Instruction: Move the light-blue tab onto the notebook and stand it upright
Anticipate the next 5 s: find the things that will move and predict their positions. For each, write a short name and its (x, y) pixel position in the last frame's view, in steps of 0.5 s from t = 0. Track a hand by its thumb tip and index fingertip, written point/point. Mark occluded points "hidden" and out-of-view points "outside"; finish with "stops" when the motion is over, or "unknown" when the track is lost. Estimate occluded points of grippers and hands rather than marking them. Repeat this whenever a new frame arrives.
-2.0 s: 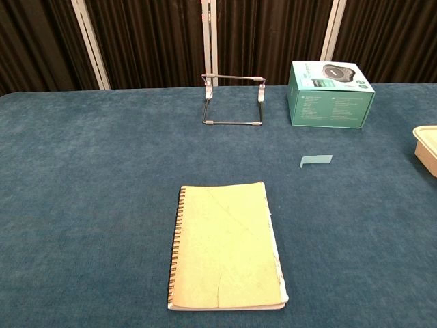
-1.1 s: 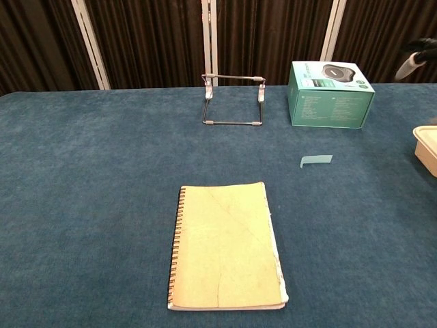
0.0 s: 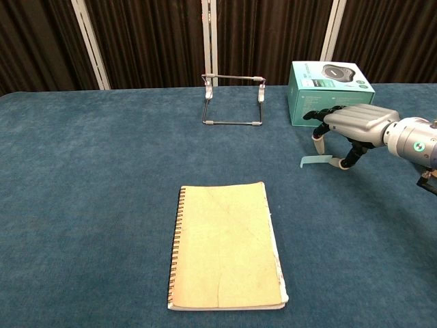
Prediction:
light-blue paper tab: (316, 160) (318, 163) (307, 155) (264, 179) (252, 209) (238, 215) stops
right robot hand: (330, 161)/(322, 153) (329, 162)/(326, 157) (316, 151)/(313, 148) (272, 169)/(268, 167) (260, 195)/(257, 194) (272, 211)/(201, 167) (383, 147)/(323, 77) outside outside outside outside
left robot hand: outside outside outside outside outside outside (0, 106)/(23, 69) (101, 134)/(133, 144) (179, 176)/(209, 197) (214, 200)/(243, 219) (215, 208)/(242, 225)

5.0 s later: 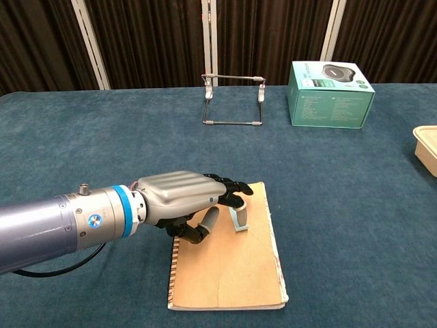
light-blue paper tab: (238, 215) (240, 225) (242, 226) (244, 226) (244, 226) (243, 226) (242, 229) (243, 229) (244, 228) (244, 225) (243, 223)
left robot hand: (215, 208)/(242, 225) (220, 219)/(247, 236) (224, 221)/(251, 238) (228, 220)/(255, 238) (227, 216)/(253, 234) (225, 218)/(249, 237) (221, 225)/(245, 245) (227, 225)/(250, 245) (234, 224)/(256, 245) (237, 215)/(262, 232) (178, 126)/(213, 91)

